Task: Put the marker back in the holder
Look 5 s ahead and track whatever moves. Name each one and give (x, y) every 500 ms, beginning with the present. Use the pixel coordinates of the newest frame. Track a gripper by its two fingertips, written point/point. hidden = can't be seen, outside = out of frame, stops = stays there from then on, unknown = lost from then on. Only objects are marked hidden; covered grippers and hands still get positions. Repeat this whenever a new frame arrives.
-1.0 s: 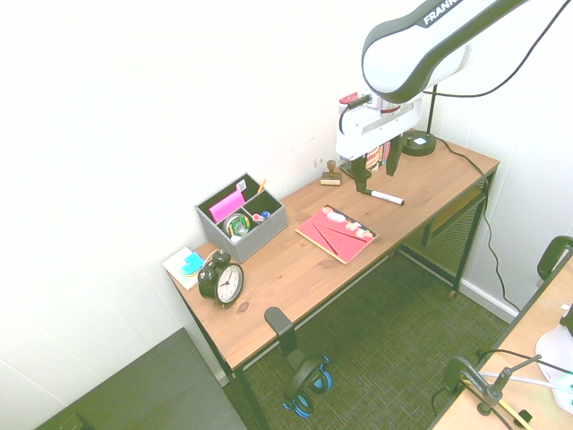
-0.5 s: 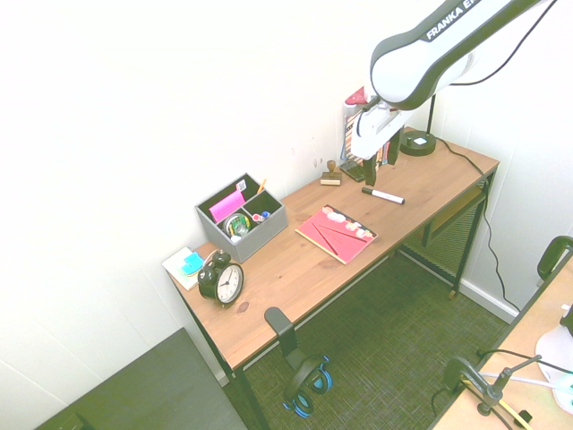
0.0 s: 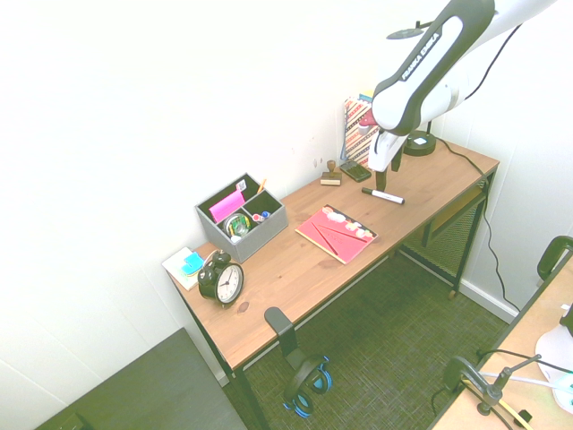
white marker with black cap: (383, 195) (383, 195) (383, 195) (383, 195) (382, 195) (368, 170) (307, 182) (264, 191) (258, 197) (255, 203) (255, 204)
robot gripper: (381, 191)/(395, 172) (383, 198)/(395, 182) (386, 203)/(395, 191) (386, 202)/(393, 193) (386, 202)/(390, 195) (370, 174)/(376, 169) (305, 186)/(314, 182) (259, 194)/(267, 195) (254, 199)/(261, 201) (252, 204)/(259, 207) (250, 205)/(268, 213)

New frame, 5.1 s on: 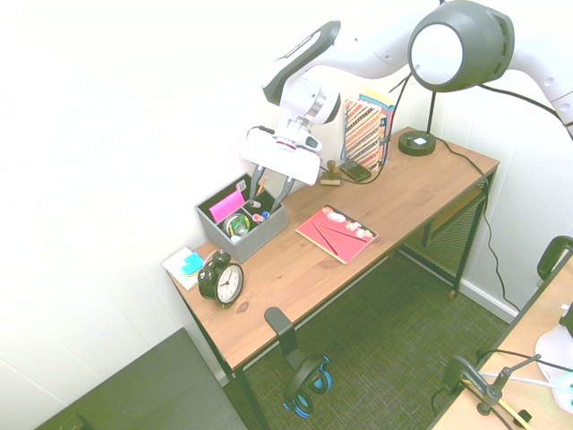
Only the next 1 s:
white marker with black cap: (255, 204) (256, 215) (256, 217)
robot gripper: (250, 205)/(270, 214) (253, 200)/(285, 207) (293, 192)/(329, 188)

